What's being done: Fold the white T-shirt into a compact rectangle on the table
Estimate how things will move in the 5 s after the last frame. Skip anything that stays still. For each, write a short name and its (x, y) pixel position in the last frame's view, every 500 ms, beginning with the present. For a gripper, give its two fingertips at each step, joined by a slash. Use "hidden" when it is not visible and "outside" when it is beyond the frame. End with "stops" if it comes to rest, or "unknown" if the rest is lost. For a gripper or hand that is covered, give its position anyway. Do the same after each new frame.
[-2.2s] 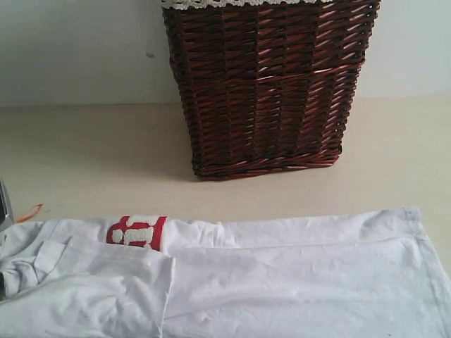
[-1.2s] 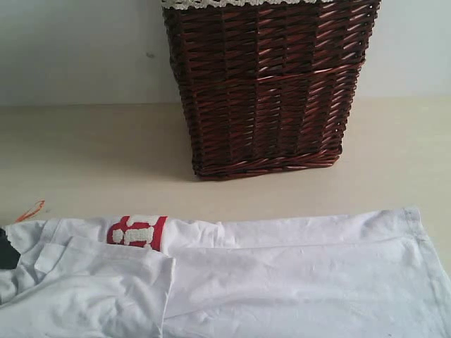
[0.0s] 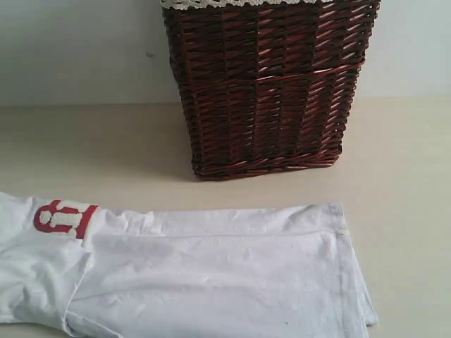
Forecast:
white T-shirt: (180, 273) (180, 273) (179, 267) (184, 272) (180, 266) (187, 260) (219, 268) (254, 276) (293, 281) (324, 281) (340, 288)
robot's left gripper: outside outside outside/(3, 177) outside/(3, 221) (4, 181)/(10, 182) (33, 142)/(40, 145) (146, 177)/(151, 183) (256, 193)/(261, 202) (350, 245)/(356, 257) (397, 204)/(407, 215) (421, 237)/(431, 250)

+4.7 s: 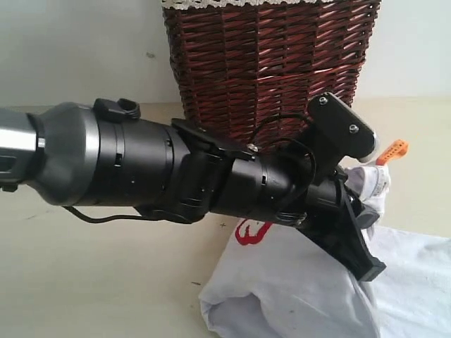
white T-shirt: (337, 280) (342, 291) (340, 289) (320, 281) (245, 263) (205, 254) stops
robot's left gripper: (388, 206)/(397, 217) (419, 263)/(437, 287) (414, 240)/outside (356, 280)/(357, 281) (211, 226)/(211, 227) (225, 211)/(225, 211) (261, 286)/(261, 287) (237, 220)/(237, 220) (267, 302)/(267, 303) (263, 244)/(276, 295) (271, 258)/(279, 300)

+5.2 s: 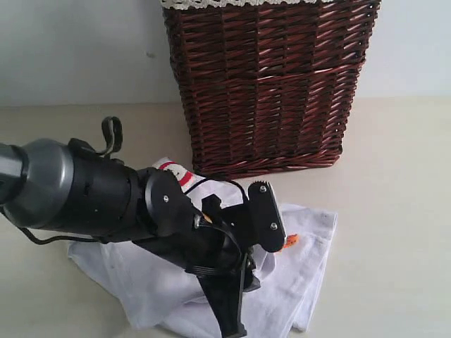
white T-shirt: (205, 254) (206, 254) (218, 259) (230, 265) (230, 265) (228, 267) (220, 279) stops
robot's left gripper: (270, 256)/(276, 282) (279, 236)/(280, 239) (321, 283)/(322, 287) (325, 253)/(335, 308) (202, 181)/(202, 182) (173, 227)/(174, 227) (141, 272)/(141, 273) (180, 228)/(180, 229) (167, 142)/(167, 142) outside outside

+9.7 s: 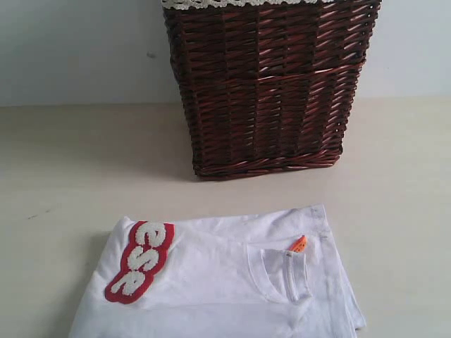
robot's right gripper: outside outside outside outside (414, 120)/(414, 120) (347, 269)/(336, 240) (311, 305)/(292, 257) (305, 326)/(282, 278) (302, 320)/(283, 281) (285, 292)/(281, 283) outside/(290, 288)

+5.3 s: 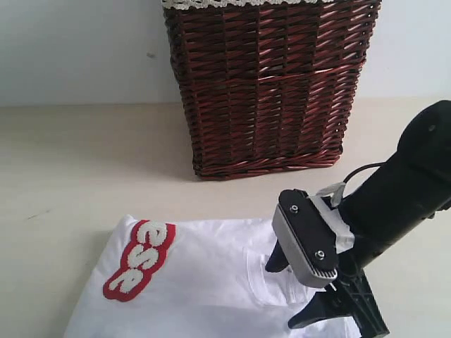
white T-shirt: (217, 282) (217, 282) (218, 282) (222, 280) (256, 266) (275, 246) (283, 246) (288, 249) stops
robot's right gripper: (295, 311)/(271, 258) (298, 333)/(275, 285) (287, 312)/(284, 306) (283, 257)/(282, 252) (316, 202)/(315, 197) (307, 180)/(307, 175) (343, 182)/(344, 178) (347, 149)/(366, 115) (344, 191)/(353, 178) (350, 160)/(363, 134) (350, 265)/(339, 222)

